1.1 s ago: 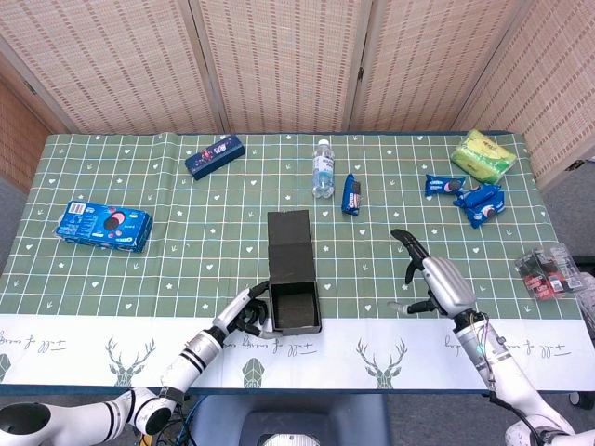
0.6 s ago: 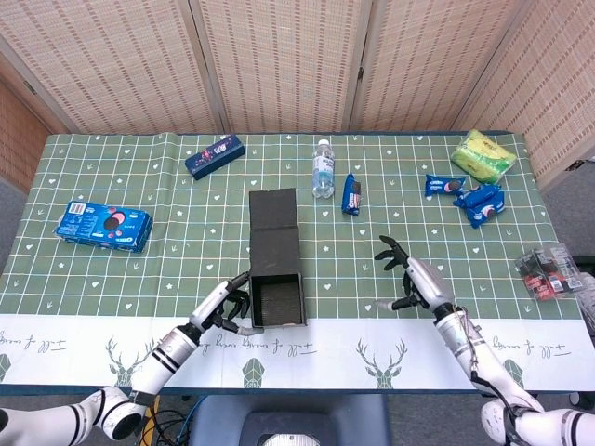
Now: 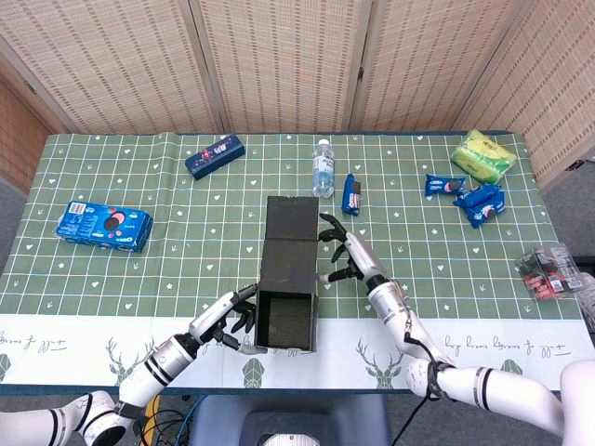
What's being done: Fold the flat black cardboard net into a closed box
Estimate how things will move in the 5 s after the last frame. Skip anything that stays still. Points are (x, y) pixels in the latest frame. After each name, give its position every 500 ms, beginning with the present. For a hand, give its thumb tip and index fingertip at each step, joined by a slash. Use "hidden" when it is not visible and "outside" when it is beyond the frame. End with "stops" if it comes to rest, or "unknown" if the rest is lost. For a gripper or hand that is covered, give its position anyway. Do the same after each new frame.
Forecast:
black cardboard box: (288, 274) (293, 282) (297, 322) (295, 318) (290, 306) (289, 302) (290, 300) stops
left robot hand: (267, 350)/(260, 285) (271, 357)/(267, 295) (278, 352)/(273, 295) (271, 333)/(274, 279) (265, 329)/(265, 275) (260, 336)/(260, 278) (246, 328)/(250, 269) (237, 324)/(242, 265) (232, 321)/(235, 262) (219, 315)/(223, 255) (178, 304)/(183, 244)
right robot hand: (319, 278)/(320, 215) (302, 265)/(284, 201) (260, 282)/(262, 216) (264, 305)/(255, 242) (279, 310)/(261, 264) (288, 312)/(267, 269) (304, 316)/(278, 277) (310, 314)/(282, 283) (307, 310)/(286, 289) (327, 303)/(311, 282) (395, 284)/(385, 264)

